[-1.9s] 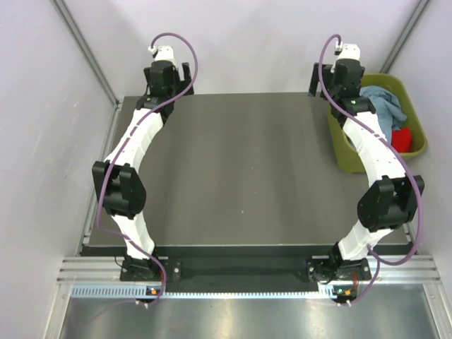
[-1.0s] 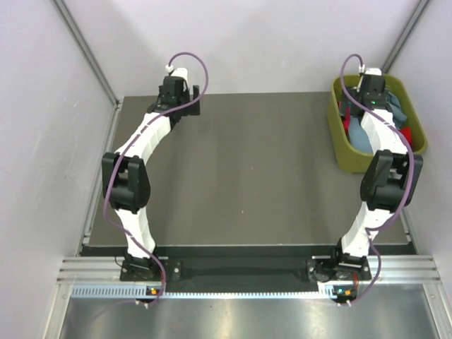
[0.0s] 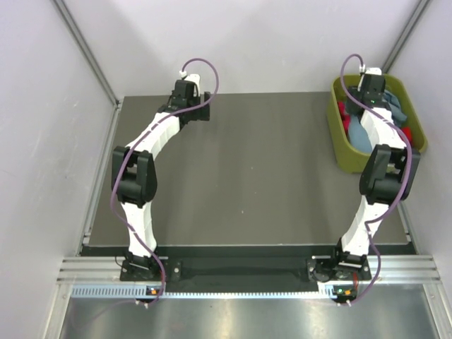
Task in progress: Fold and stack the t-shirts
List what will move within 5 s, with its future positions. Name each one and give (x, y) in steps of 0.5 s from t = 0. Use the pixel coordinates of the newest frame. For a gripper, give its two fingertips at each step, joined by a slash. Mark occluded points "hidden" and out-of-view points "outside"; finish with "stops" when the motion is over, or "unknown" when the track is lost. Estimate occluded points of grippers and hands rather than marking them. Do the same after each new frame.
grey-blue t-shirt: (374, 117) (371, 104) (342, 98) (274, 108) (223, 119) (216, 142) (224, 150) stops
robot's left gripper: (186, 113)/(206, 114) (186, 115)/(207, 116) (167, 120)/(186, 119) (134, 118)/(154, 114) (124, 120)/(145, 113) (126, 127)/(146, 121) (170, 154)/(186, 156) (193, 171)/(207, 175) (196, 182)/(209, 186) (192, 179)/(206, 183) (197, 168)/(208, 171)
robot's right gripper: (354, 110)/(370, 111) (368, 94)/(369, 94) (338, 50)/(339, 49) (277, 64)/(277, 64) (215, 61)/(215, 61) (251, 115)/(270, 104) (243, 132)/(258, 113) (239, 164)/(248, 150) (240, 164)/(247, 154) (249, 151)/(249, 151) (261, 97)/(261, 97)

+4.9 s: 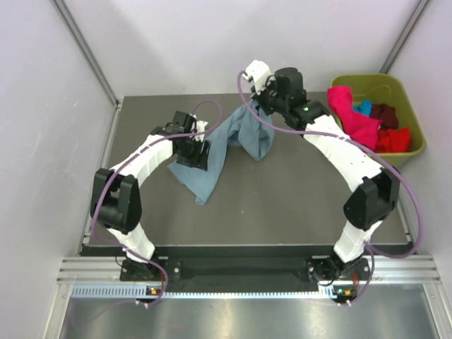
grey-blue t-shirt: (225, 150) (230, 150) (231, 149) (253, 154) (260, 165) (254, 170) (246, 154) (244, 150) stops
robot's left gripper: (194, 167)/(207, 170) (209, 181)/(219, 186) (206, 191)/(206, 191) (189, 149)/(189, 149) (171, 141)/(171, 141) (174, 136)/(174, 136) (173, 109)/(187, 114) (167, 117)/(182, 121) (167, 121)/(182, 125) stops
robot's right gripper: (259, 99)/(259, 99) (271, 99)/(271, 99) (271, 99)/(271, 99) (306, 102)/(306, 102) (326, 127)/(326, 127) (297, 129)/(297, 129) (283, 109)/(298, 102) (285, 130)/(299, 122) (281, 174)/(294, 168) (283, 185)/(295, 179) (289, 182)/(289, 182)

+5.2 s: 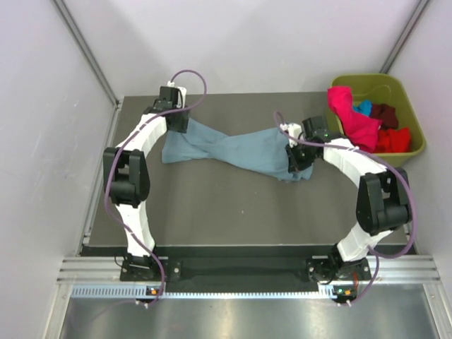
robot's left gripper: (167, 127)/(182, 129) (156, 121)/(173, 125) (148, 118)/(167, 123) (162, 128)/(178, 133) (163, 122)/(179, 126) (164, 121)/(180, 124) (164, 123)/(180, 126) (164, 124)/(180, 127) (164, 125)/(180, 127) (164, 125)/(180, 128) (175, 117)/(187, 119)
robot's right gripper: (290, 171)/(290, 171) (298, 141)/(298, 141) (292, 151)/(292, 151) (267, 133)/(277, 128) (278, 136)/(286, 129) (274, 158)/(280, 151) (271, 165)/(275, 158) (273, 163)/(276, 159) (274, 160)/(274, 160) (274, 140)/(274, 140) (286, 125)/(286, 125)

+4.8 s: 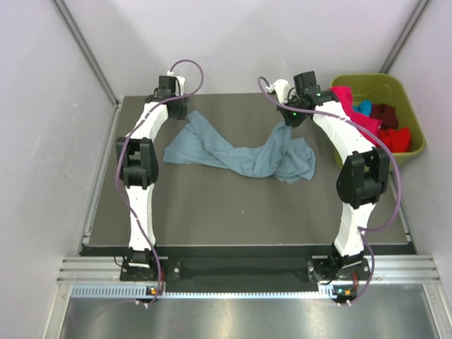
grey-blue t-shirt: (242, 151) (242, 151) (242, 151) (242, 149) (245, 144) (245, 144) (234, 152) (233, 140) (217, 151) (222, 161) (222, 162)
robot's left gripper: (168, 115)/(182, 117) (183, 125)/(193, 126) (189, 128)/(190, 128) (177, 111)/(177, 111) (173, 103)/(173, 103) (161, 122)/(161, 122) (168, 136)/(168, 136) (152, 97)/(152, 97) (130, 111)/(130, 111) (159, 151)/(159, 151) (171, 157)/(171, 157)
robot's right gripper: (287, 124)/(287, 124) (286, 126)/(286, 126) (286, 126)/(286, 126) (294, 117)/(294, 117) (306, 103)/(306, 103) (313, 115)/(313, 115) (289, 140)/(289, 140) (306, 79)/(306, 79) (317, 140)/(340, 128) (281, 132)/(299, 125) (253, 130)/(267, 126)

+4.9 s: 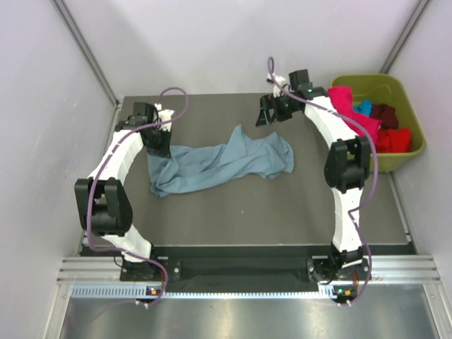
grey-blue t-shirt: (222, 162) (222, 162) (223, 163) (223, 163) (223, 163) (223, 163) (226, 152) (240, 139) (256, 176) (258, 196) (243, 190)
robot's left gripper: (170, 157)/(170, 157) (176, 165)/(176, 165) (188, 175)/(188, 175) (191, 177)/(191, 177) (193, 181)/(193, 181) (194, 183)/(194, 183) (176, 136)/(176, 136) (137, 97)/(137, 97) (72, 102)/(72, 102) (103, 84)/(103, 84) (160, 118)/(160, 118)
robot's right gripper: (256, 126)/(270, 121) (242, 132)/(254, 128) (237, 133)/(248, 131) (234, 132)/(241, 131) (234, 131)/(239, 130) (237, 130)/(237, 130) (260, 87)/(260, 87) (332, 78)/(332, 78) outside outside (329, 78)/(329, 78)

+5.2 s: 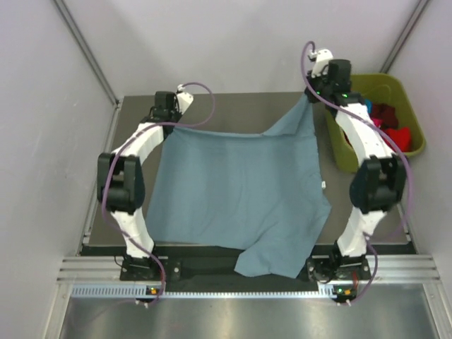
grey-blue t-shirt: (242, 189) (239, 184) (238, 175) (237, 168) (236, 169) (236, 168) (235, 171) (235, 174) (234, 179) (234, 183) (233, 184)
robot's left gripper: (165, 121)/(165, 121) (166, 111)/(166, 111) (161, 108)/(161, 108) (158, 109)/(158, 109) (156, 105)/(156, 105) (155, 98)/(155, 98) (157, 107)/(157, 107) (154, 110)/(154, 110) (155, 130)/(155, 130) (154, 135)/(154, 135) (155, 148)/(155, 148)
robot's right gripper: (307, 92)/(307, 92) (295, 96)/(295, 96) (297, 67)/(297, 67) (286, 69)/(286, 69) (291, 80)/(291, 80) (291, 74)/(291, 74) (291, 98)/(291, 98) (302, 94)/(302, 94) (303, 125)/(303, 125) (304, 136)/(304, 136) (302, 148)/(302, 148)

